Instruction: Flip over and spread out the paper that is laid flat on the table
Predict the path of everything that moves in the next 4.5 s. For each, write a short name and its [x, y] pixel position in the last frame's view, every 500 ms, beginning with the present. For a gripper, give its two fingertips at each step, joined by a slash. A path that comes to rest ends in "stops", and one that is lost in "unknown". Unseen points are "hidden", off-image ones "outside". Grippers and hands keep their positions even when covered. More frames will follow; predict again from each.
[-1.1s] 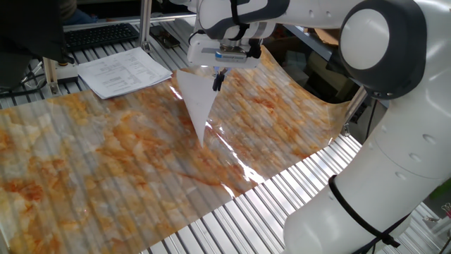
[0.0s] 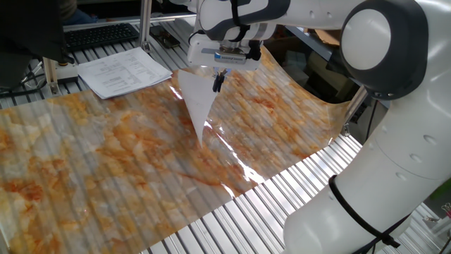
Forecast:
white sheet of paper: [199, 101] [199, 102] [199, 102] [199, 102] [199, 102] [200, 129] stops
gripper: [216, 91]/[216, 91] [216, 91]/[216, 91] [216, 92]/[216, 92] [216, 93]/[216, 93] [216, 94]/[216, 94] [216, 94]/[216, 94] [216, 94]/[216, 94] [228, 95]/[202, 93] [219, 99]/[194, 101] [215, 102]/[190, 106]

